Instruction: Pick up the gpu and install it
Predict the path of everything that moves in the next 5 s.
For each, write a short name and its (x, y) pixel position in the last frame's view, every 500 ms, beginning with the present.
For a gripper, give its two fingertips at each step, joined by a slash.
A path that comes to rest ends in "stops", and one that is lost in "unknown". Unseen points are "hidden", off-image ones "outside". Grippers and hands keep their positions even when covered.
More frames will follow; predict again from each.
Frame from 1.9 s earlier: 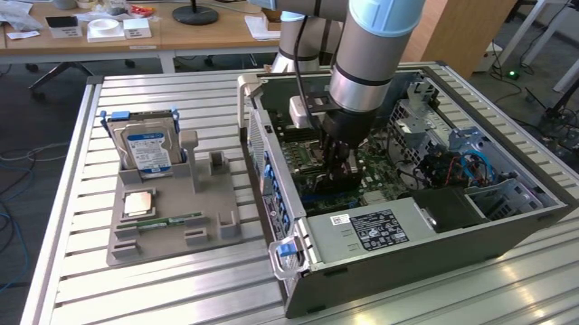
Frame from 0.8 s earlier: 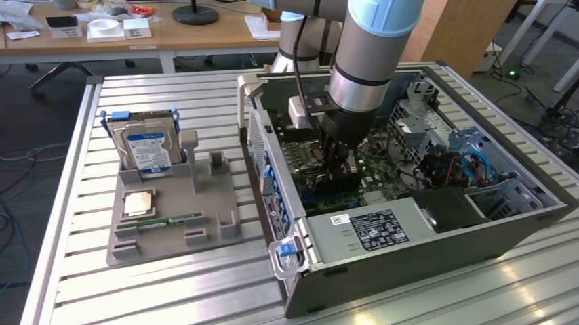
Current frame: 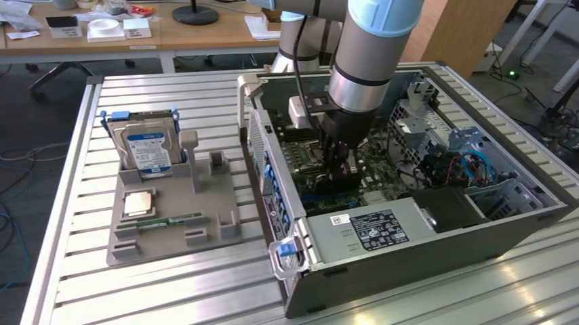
gripper: (326, 176)/(329, 184) (326, 176)/(329, 184) (326, 177)/(329, 184) (326, 177)/(329, 184) (325, 175)/(329, 185) (325, 172)/(330, 186) (327, 167)/(332, 180) (329, 159)/(334, 172) (331, 150)/(337, 163) (333, 142)/(340, 156) (335, 136)/(342, 149)

